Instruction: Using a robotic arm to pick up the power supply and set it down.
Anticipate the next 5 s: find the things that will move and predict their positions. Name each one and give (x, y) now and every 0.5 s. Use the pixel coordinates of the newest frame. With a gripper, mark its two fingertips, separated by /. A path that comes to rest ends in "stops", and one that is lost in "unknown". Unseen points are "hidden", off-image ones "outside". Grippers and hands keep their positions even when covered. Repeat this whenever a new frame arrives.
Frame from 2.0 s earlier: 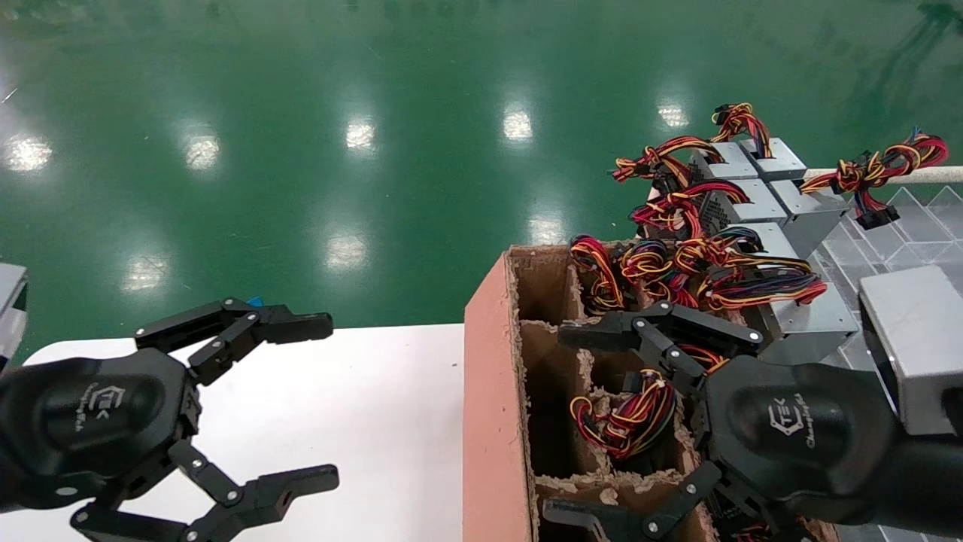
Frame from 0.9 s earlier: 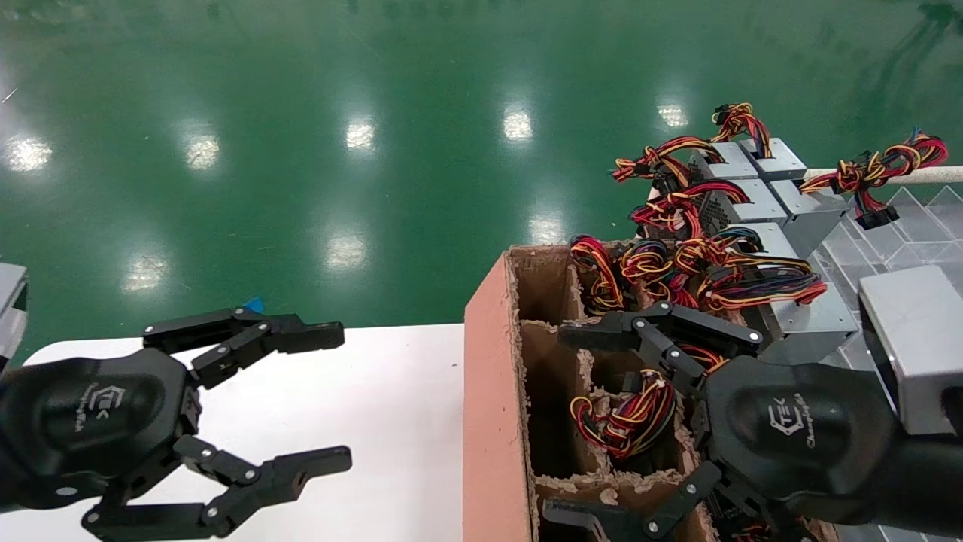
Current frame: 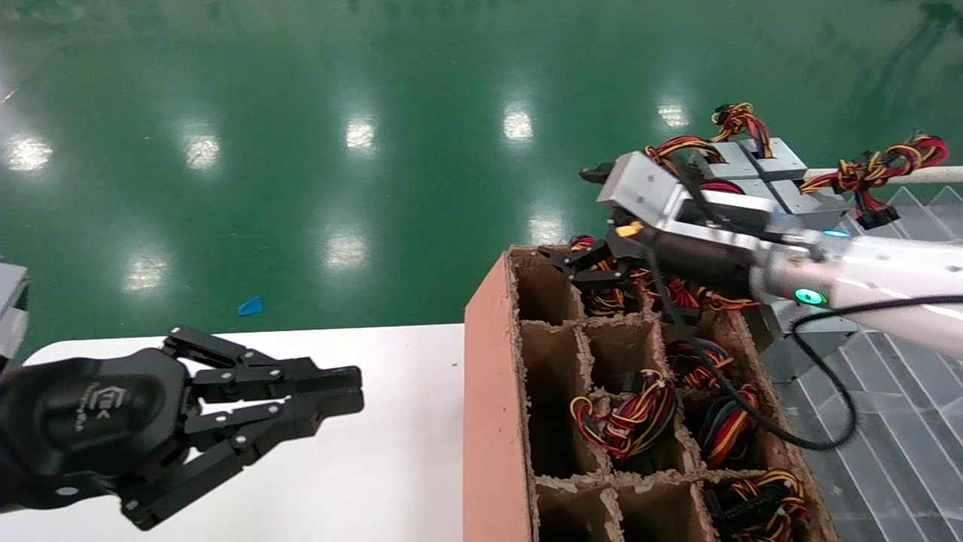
grey power supply with coloured cables: (603, 313) (603, 313) (603, 313) (603, 307) (602, 275) (616, 193) (722, 127) (858, 146) (896, 161) (912, 191) (864, 230)
right gripper: (581, 175)/(539, 251) (578, 199)/(549, 257) (580, 233)/(565, 263) (580, 237)/(574, 249) (598, 162)/(592, 174) outside outside outside outside outside (940, 87)/(939, 99)

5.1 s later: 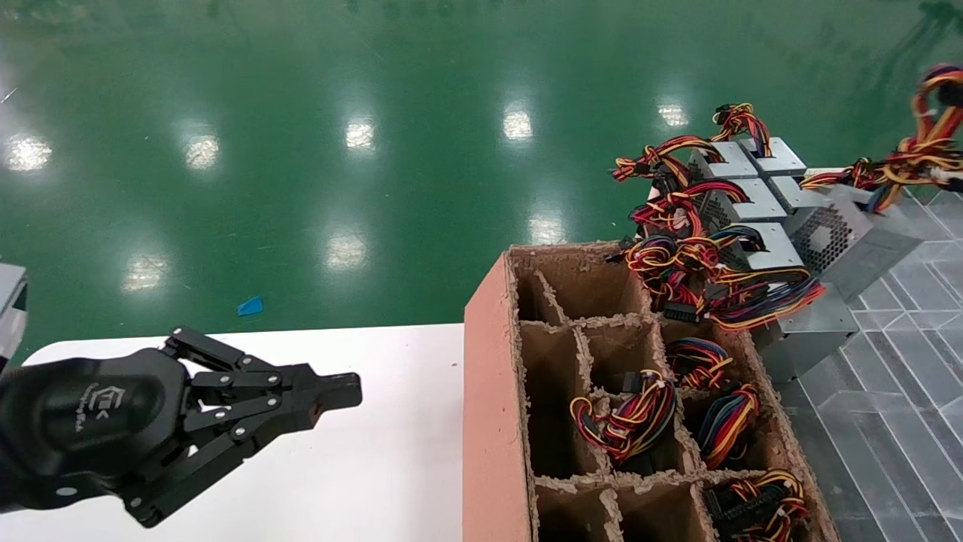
grey power supply with coloured cables: (852, 238) (847, 233) (831, 246) (822, 253) stops
left gripper: (358, 382)/(360, 396) (358, 382)/(360, 396) (358, 382)/(360, 396) (358, 382)/(360, 396) (359, 382)/(360, 396) (359, 382)/(361, 396) (359, 382)/(361, 396) (358, 382)/(360, 396) (358, 380)/(360, 398) (358, 370)/(361, 406) (346, 350)/(351, 437)
right gripper: (940, 87)/(939, 99) (933, 78)/(930, 89) (869, 109)/(866, 120) (842, 124)/(830, 142) (871, 114)/(834, 151) (900, 105)/(839, 160) (898, 87)/(825, 156) (874, 63)/(797, 142) (766, 115)/(711, 203) (668, 187)/(632, 291) (617, 260)/(591, 399)

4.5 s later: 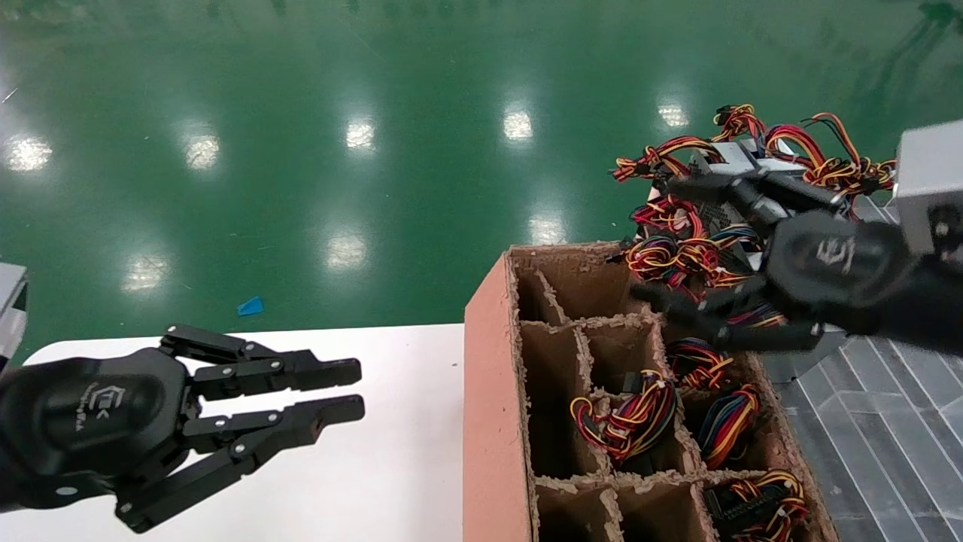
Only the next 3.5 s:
left gripper: (358, 370)/(361, 406) (346, 350)/(351, 437) (335, 329)/(341, 467) (330, 325)/(336, 476) stops
right gripper: (668, 187)/(632, 291) (617, 260)/(591, 399) (566, 333)/(550, 508) stops

